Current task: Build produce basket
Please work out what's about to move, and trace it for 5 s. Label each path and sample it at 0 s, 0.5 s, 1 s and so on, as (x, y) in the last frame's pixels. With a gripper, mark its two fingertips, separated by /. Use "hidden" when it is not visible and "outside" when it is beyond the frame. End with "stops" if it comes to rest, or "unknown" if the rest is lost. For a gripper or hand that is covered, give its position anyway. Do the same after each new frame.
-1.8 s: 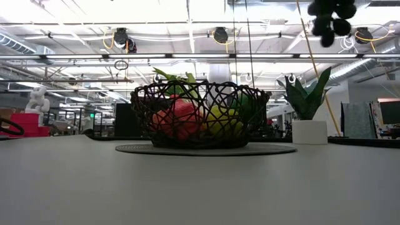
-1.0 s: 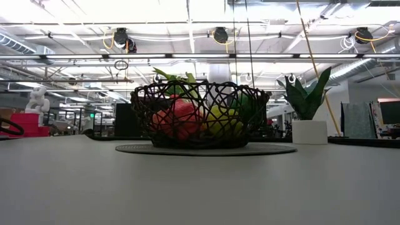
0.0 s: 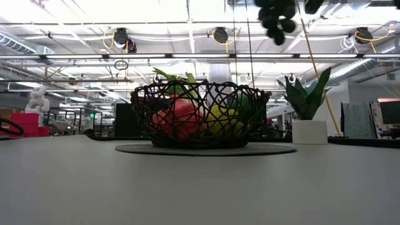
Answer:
dark grape bunch: (275, 10) (223, 26) (200, 71) (201, 87) (201, 97) stops
robot's left gripper: outside outside outside outside outside outside (176, 9)/outside (180, 23)/(180, 22) (152, 28)/(152, 27) (119, 18)/(119, 18) (108, 23)/(108, 23)
robot's right gripper: outside outside (207, 37)/(207, 37) (204, 53)/(204, 54) (214, 38)/(217, 48) outside (322, 26)/(322, 26) (323, 54)/(323, 54) (325, 52)/(325, 52) (327, 38)/(327, 38) (332, 34)/(332, 34)

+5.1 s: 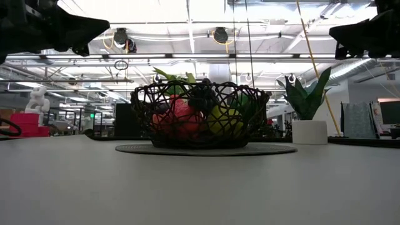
robot's left gripper: (108, 22)/(107, 22) (108, 28)/(108, 28) (108, 28)/(108, 28) (110, 33)/(110, 32) (111, 36)/(110, 36) (110, 37)/(110, 37) (110, 37)/(110, 36) (107, 34)/(107, 34) (105, 35)/(105, 35) (101, 45)/(101, 45) (97, 46)/(97, 46)
robot's right gripper: (333, 32)/(333, 32) (335, 34)/(335, 34) (332, 35)/(332, 35) (326, 44)/(326, 44) (327, 48)/(327, 48) (323, 47)/(323, 47) (319, 59)/(319, 59) (315, 63)/(315, 63) stops

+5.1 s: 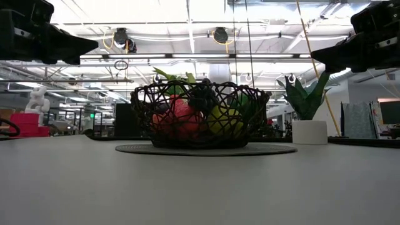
robot's left gripper: (97, 43)/(97, 43) (94, 45)/(94, 45) (93, 51)/(93, 51) stops

